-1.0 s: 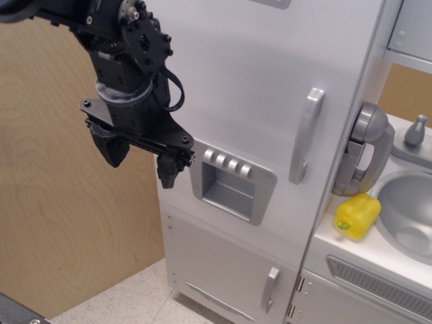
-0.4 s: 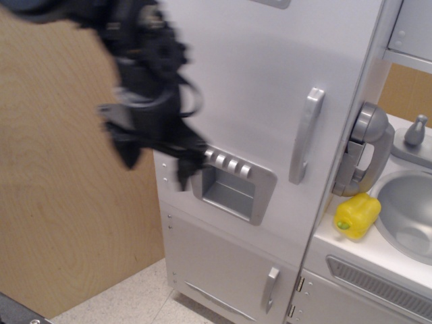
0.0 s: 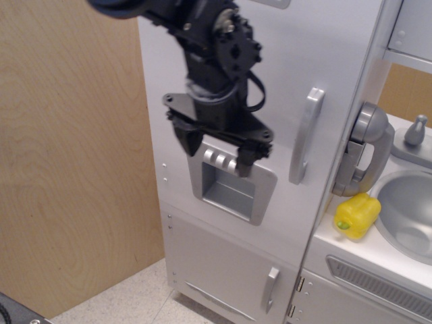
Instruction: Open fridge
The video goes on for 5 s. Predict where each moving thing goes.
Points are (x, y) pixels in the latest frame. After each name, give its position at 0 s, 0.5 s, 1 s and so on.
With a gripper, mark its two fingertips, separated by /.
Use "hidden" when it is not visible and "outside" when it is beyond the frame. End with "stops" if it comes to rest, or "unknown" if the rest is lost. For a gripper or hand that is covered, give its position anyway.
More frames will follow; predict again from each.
white fridge door with handle and dispenser: (246, 113) (246, 113) (246, 113) (244, 115) (236, 122) (228, 128) (219, 132) (219, 132) (219, 132) (219, 132) (201, 137)
black two-finger gripper: (191, 156)/(243, 177) (255, 143)/(310, 164) (272, 138)/(327, 157) (284, 145)/(312, 156) (261, 161)/(283, 171) (237, 177)/(261, 191) (209, 196)/(263, 228) (265, 224)/(314, 270) (313, 229)/(358, 277) (303, 198)/(349, 240) (259, 191)/(304, 233)

